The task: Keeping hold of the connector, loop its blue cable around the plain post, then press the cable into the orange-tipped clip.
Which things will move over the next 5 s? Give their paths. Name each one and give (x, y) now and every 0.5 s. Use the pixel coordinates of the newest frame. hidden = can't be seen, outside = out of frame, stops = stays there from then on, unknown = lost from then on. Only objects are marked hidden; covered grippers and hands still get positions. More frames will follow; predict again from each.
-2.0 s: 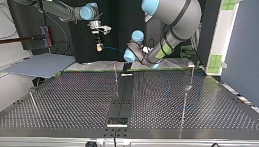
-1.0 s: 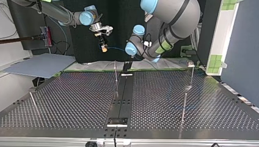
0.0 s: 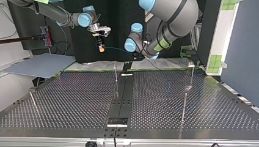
blue cable with connector: (167, 76) (166, 76) (168, 75) (167, 75) (166, 75) (163, 75) (161, 76) (160, 76) stops
robot's left gripper: (135, 58) (135, 56) (134, 57) (131, 56) (127, 56) (125, 58) (124, 59) (124, 63) (125, 66) (125, 65) (126, 69)
robot's right gripper: (103, 49) (100, 49) (97, 51) (94, 54) (90, 58) (89, 60) (89, 59) (88, 62) (86, 63) (87, 62) (85, 66)

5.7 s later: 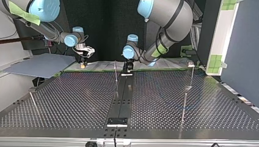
robot's left gripper: (129, 72) (129, 71) (132, 74) (132, 76) (132, 74) (128, 68) (125, 65) (121, 56) (119, 58) stops
robot's right gripper: (84, 65) (83, 66) (81, 69) (79, 72) (79, 71) (80, 70) stops

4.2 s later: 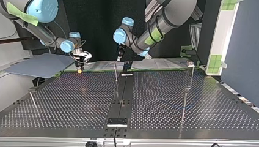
robot's left gripper: (119, 58) (120, 58) (120, 57) (123, 57) (126, 57) (130, 51) (135, 45) (141, 39) (147, 33) stops
robot's right gripper: (81, 70) (82, 70) (82, 70) (82, 70) (82, 70) (83, 70) (83, 70) (82, 71) (78, 76) (77, 79) (77, 79)

